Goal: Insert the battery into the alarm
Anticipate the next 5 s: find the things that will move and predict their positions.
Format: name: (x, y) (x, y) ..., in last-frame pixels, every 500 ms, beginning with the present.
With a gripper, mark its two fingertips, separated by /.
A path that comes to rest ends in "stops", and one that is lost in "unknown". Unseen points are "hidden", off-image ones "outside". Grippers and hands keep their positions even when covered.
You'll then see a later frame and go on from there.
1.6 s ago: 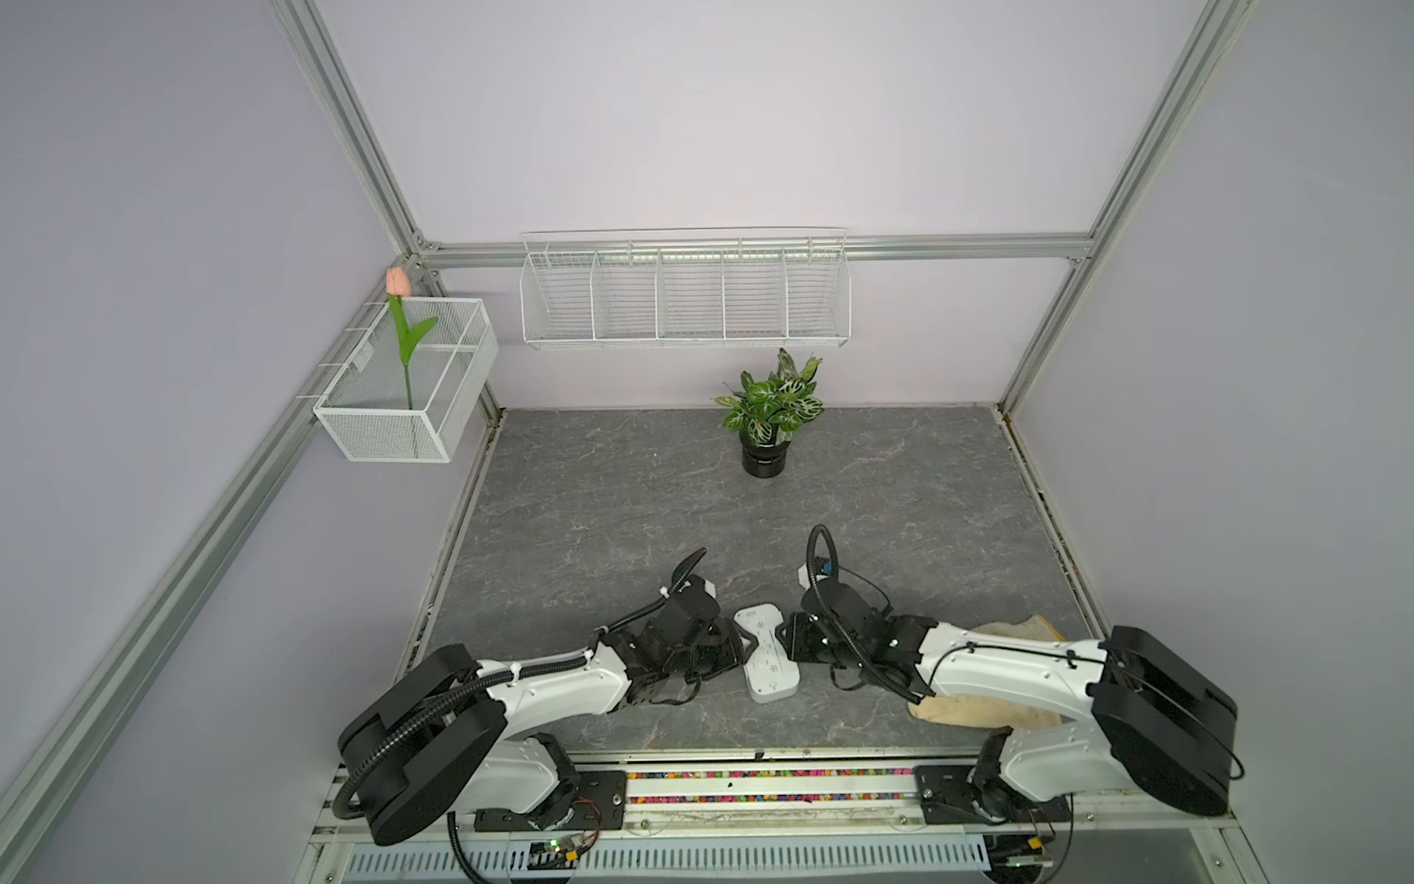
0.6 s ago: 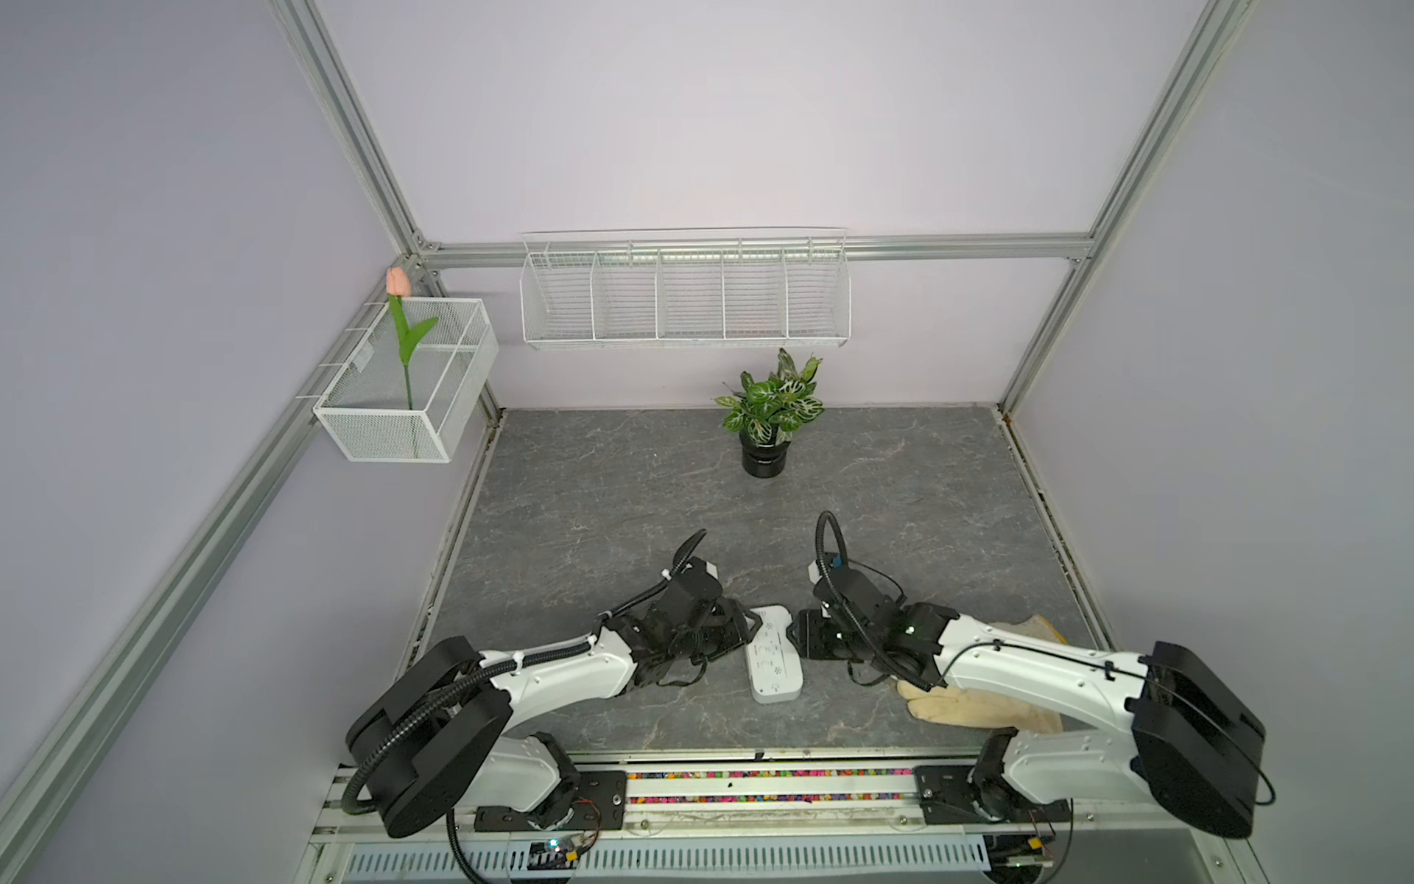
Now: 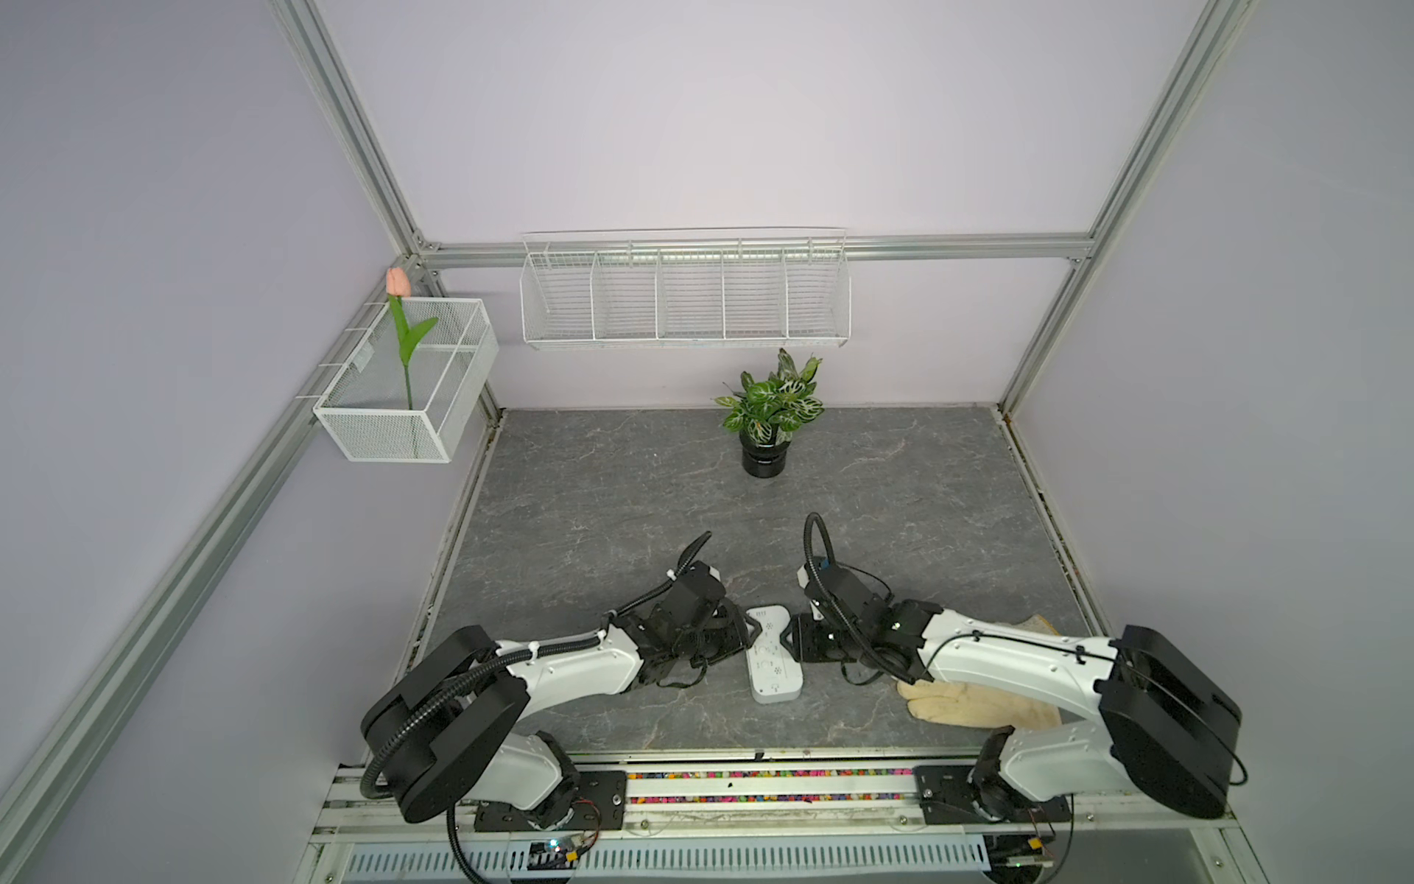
robot's left gripper: (742, 638)/(761, 629) (742, 638)/(761, 629) (741, 635)/(760, 626) (747, 642)/(766, 634) (747, 648)/(765, 639) (747, 647)/(765, 639) (749, 647)/(767, 639) (750, 646)/(768, 637) (736, 645)/(758, 634) (682, 605)/(708, 589) (651, 622)/(677, 602)
robot's right gripper: (778, 634)/(795, 634) (776, 634)/(796, 634) (783, 627)/(797, 627) (786, 638)/(798, 638) (790, 640)/(796, 639) (791, 641)/(797, 641) (788, 640)/(794, 640) (786, 638)/(793, 638) (784, 639)/(812, 638) (767, 637)/(819, 631) (755, 663)/(807, 653)

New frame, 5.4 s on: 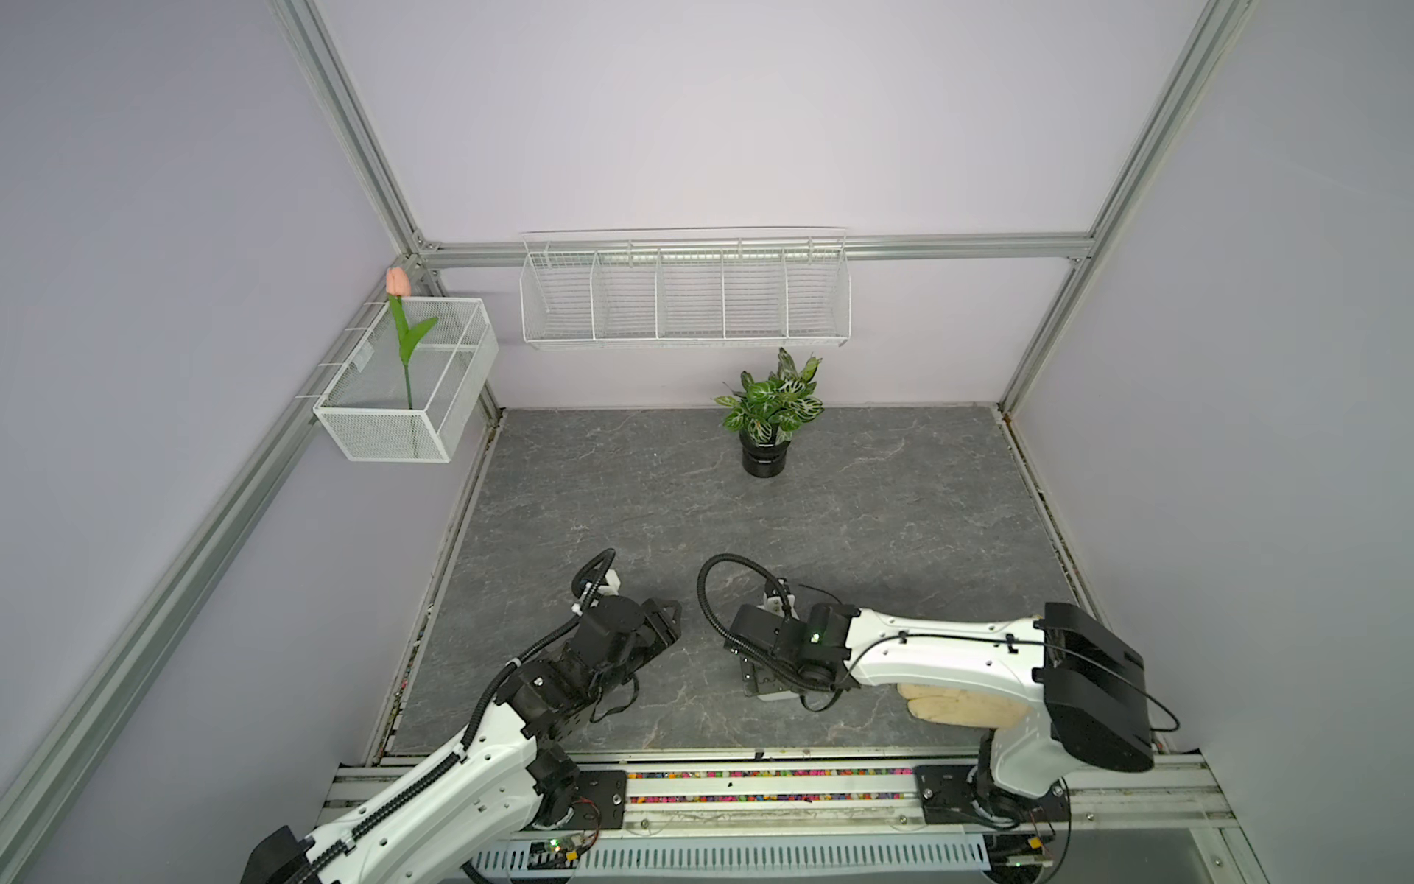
white digital alarm clock: (775, 652) (772, 650) (771, 650) (768, 640) (769, 622) (767, 613) (764, 612) (734, 610) (683, 606) (667, 599) (683, 606)
robot's left gripper: (652, 626)/(678, 606) (652, 630)/(678, 610) (653, 631)/(679, 610) (661, 630)/(689, 608) (710, 626)/(741, 610) (726, 609)/(757, 595) (741, 607)/(760, 599) (725, 615)/(747, 609) (667, 583)/(699, 584) (655, 569)/(678, 581) (675, 581)/(694, 597)
robot's right gripper: (746, 665)/(798, 658) (747, 673)/(798, 665) (745, 675)/(797, 666) (749, 673)/(794, 665) (753, 639)/(795, 631) (755, 638)/(795, 631) (749, 640)/(788, 631) (750, 640)/(792, 628) (818, 610)/(863, 606) (846, 608)/(894, 608) (853, 617)/(902, 619)

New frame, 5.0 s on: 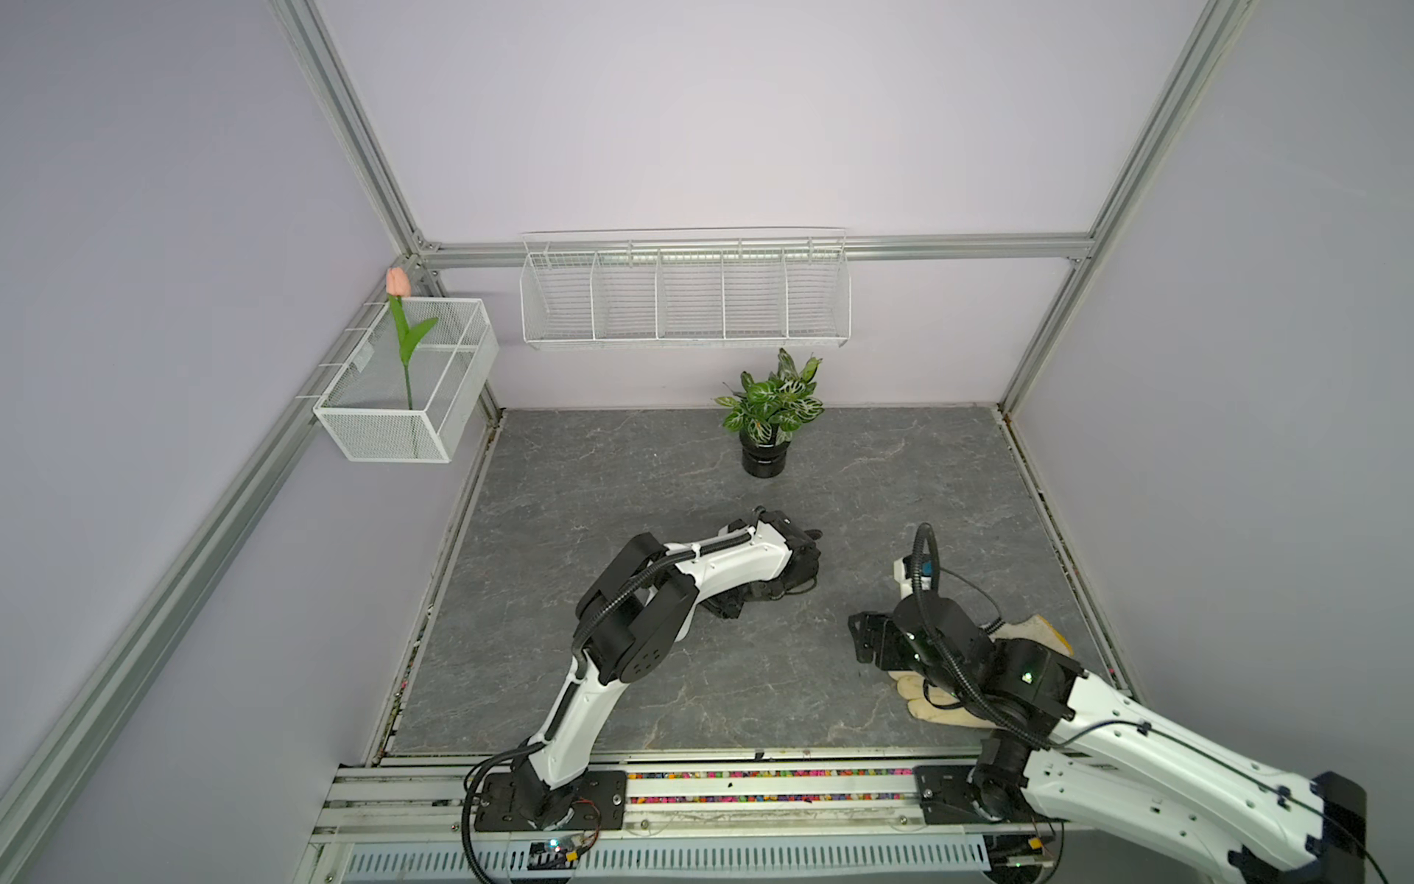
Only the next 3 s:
robot's left gripper: (675, 581)/(694, 597) (684, 590)/(706, 610) (711, 597)/(744, 618) (667, 516)/(729, 517) (520, 537)/(582, 510) (498, 549)/(555, 526) (527, 540)/(582, 526)
robot's right gripper: (853, 617)/(902, 619) (855, 627)/(902, 630) (855, 627)/(902, 631) (865, 585)/(915, 582) (952, 505)/(1007, 522) (942, 535)/(993, 546) (926, 522)/(976, 526)

